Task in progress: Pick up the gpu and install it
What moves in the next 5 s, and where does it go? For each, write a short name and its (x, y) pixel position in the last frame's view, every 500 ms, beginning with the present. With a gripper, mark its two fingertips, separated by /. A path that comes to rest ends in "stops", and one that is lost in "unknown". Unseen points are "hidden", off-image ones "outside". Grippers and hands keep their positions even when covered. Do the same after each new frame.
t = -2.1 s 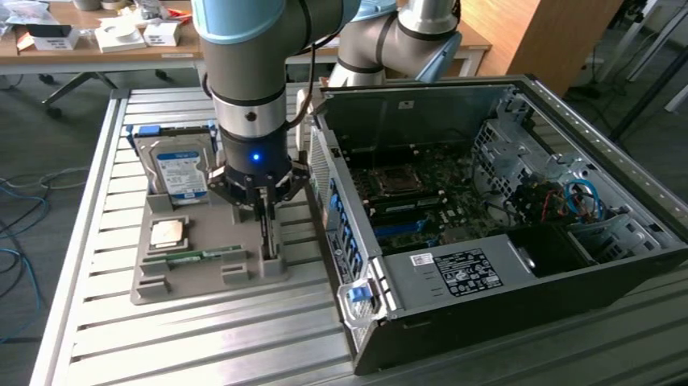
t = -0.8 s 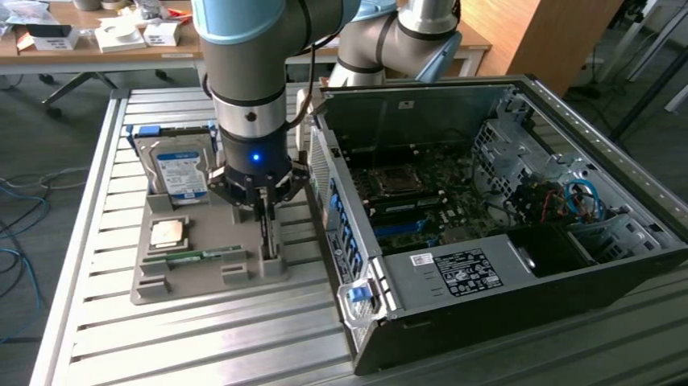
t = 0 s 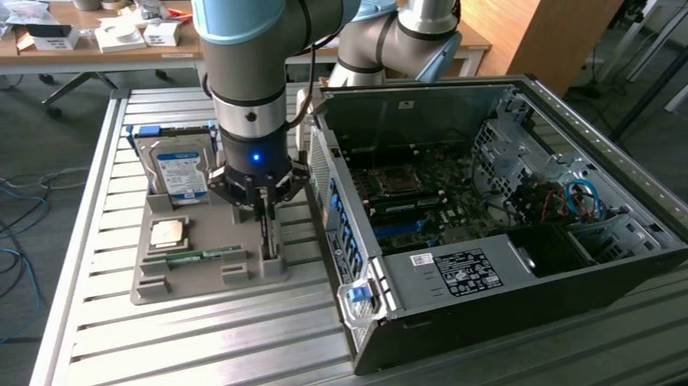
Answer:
graphics card: (267, 222) (266, 217) (265, 211) (264, 206) (263, 198) (262, 190) (262, 186) (262, 181) (261, 176) (261, 170) (260, 165)
gripper: (273, 216)/(262, 217) (273, 213)/(262, 214) (272, 208)/(261, 209) (272, 200)/(260, 201) (271, 192)/(259, 193) (270, 184)/(258, 186) (270, 180)/(258, 181) (270, 177)/(257, 178) (269, 172)/(257, 173) (269, 165)/(256, 167) (268, 160)/(255, 161)

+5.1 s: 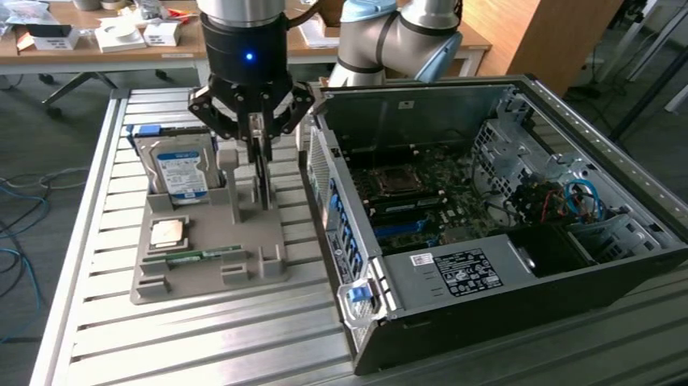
graphics card: (260, 164) (260, 156) (260, 148) (259, 140) (258, 128) (257, 113) (256, 96) (255, 77) (257, 76) (264, 76) (275, 75)
gripper: (268, 159)/(255, 160) (268, 153)/(254, 154) (267, 145)/(253, 146) (266, 137)/(253, 139) (265, 129)/(251, 130) (265, 120)/(250, 122) (262, 92)/(247, 93) (261, 78)/(245, 79) (261, 78)/(245, 79) (268, 77)/(252, 78) (279, 76)/(264, 77)

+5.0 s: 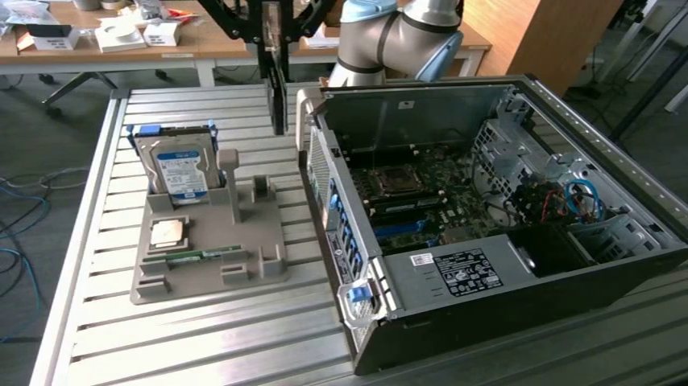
graphics card: (275, 75) (294, 75) (313, 74) (332, 74) (350, 73) (369, 72) (387, 71) (405, 69) (418, 68) (429, 68) (440, 67)
gripper: (279, 76)/(264, 77) (296, 75)/(281, 76) (316, 74)/(301, 75) (336, 73)/(322, 73) (356, 71)/(342, 72) (375, 70)/(361, 71) (393, 69)/(380, 69) (411, 68)/(398, 68) (426, 67)/(414, 67) (442, 66)/(429, 66) (454, 65)/(442, 66)

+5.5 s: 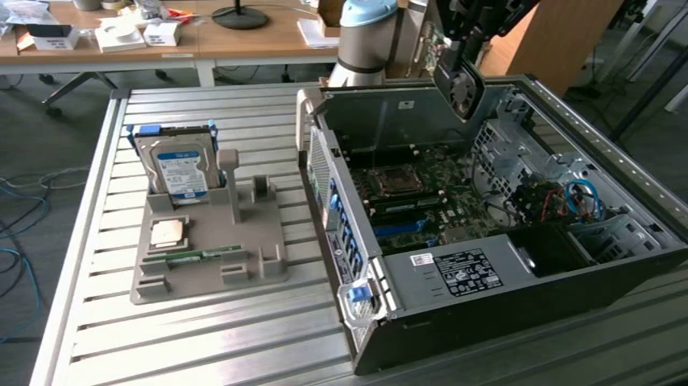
graphics card: (451, 66) (458, 65) (461, 65) (464, 65) (468, 64) (479, 63) (485, 65) (488, 68) (486, 73) (483, 78) (482, 83)
gripper: (463, 64)/(451, 65) (468, 64)/(456, 65) (472, 64)/(460, 64) (472, 64)/(461, 64) (478, 63)/(467, 64) (491, 63)/(480, 63) (501, 62)/(490, 63) (501, 68)/(491, 68) (499, 74)/(489, 75) (497, 80)/(486, 81) (498, 83)/(488, 83)

